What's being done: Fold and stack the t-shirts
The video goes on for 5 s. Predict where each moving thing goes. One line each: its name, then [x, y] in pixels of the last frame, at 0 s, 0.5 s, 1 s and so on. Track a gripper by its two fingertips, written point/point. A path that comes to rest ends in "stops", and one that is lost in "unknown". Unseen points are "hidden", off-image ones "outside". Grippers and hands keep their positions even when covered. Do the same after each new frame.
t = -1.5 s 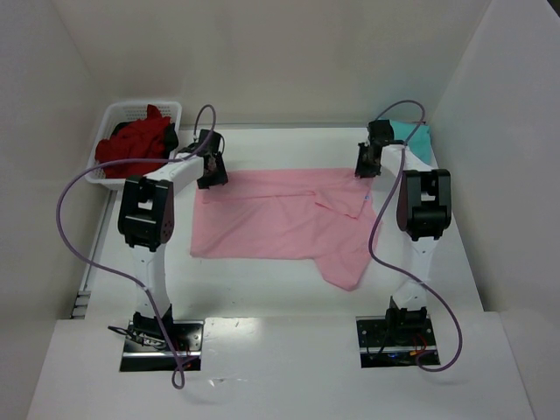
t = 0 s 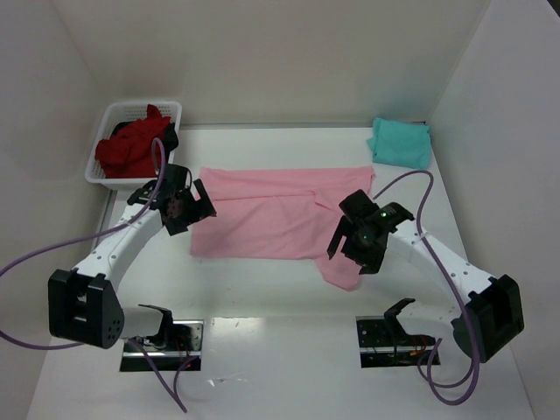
robot's left gripper: [188, 228]/[213, 215] [194, 226]/[220, 214] [193, 226]/[218, 214] [193, 226]/[218, 214] [194, 226]/[219, 214] [193, 226]/[218, 214] [192, 227]/[218, 215] [192, 228]/[218, 216] [190, 237]/[212, 218] [189, 256]/[206, 233] [187, 261]/[200, 243]
robot's right gripper: [333, 258]/[360, 271] [339, 263]/[361, 281] [340, 255]/[363, 270] [339, 251]/[362, 267] [345, 256]/[363, 277] [341, 262]/[358, 282] [342, 269]/[356, 283] [344, 269]/[351, 275] [346, 267]/[346, 267] stops

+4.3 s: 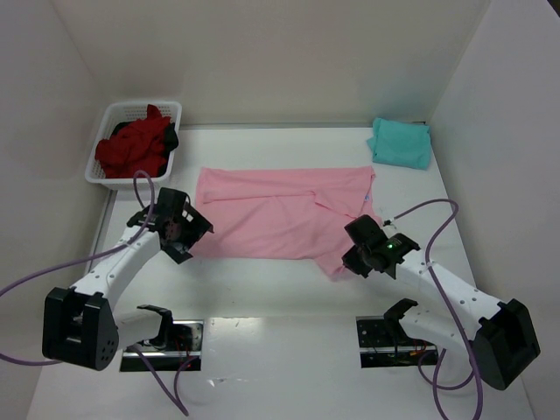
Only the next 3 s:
pink t-shirt: [290, 216] [290, 216] [290, 216] [288, 213] [289, 204] [289, 201] [289, 199]
robot's left gripper: [191, 254]/[211, 232] [186, 262]/[203, 241] [192, 252]/[193, 251] [193, 240]/[193, 240] [196, 216]/[196, 216] [202, 204]/[202, 204] [197, 199]/[197, 199]
robot's right gripper: [346, 264]/[346, 264] [346, 264]/[346, 264] [347, 264]/[347, 264] [346, 251]/[346, 251] [365, 224]/[365, 224] [361, 205]/[361, 205] [358, 195]/[358, 195]

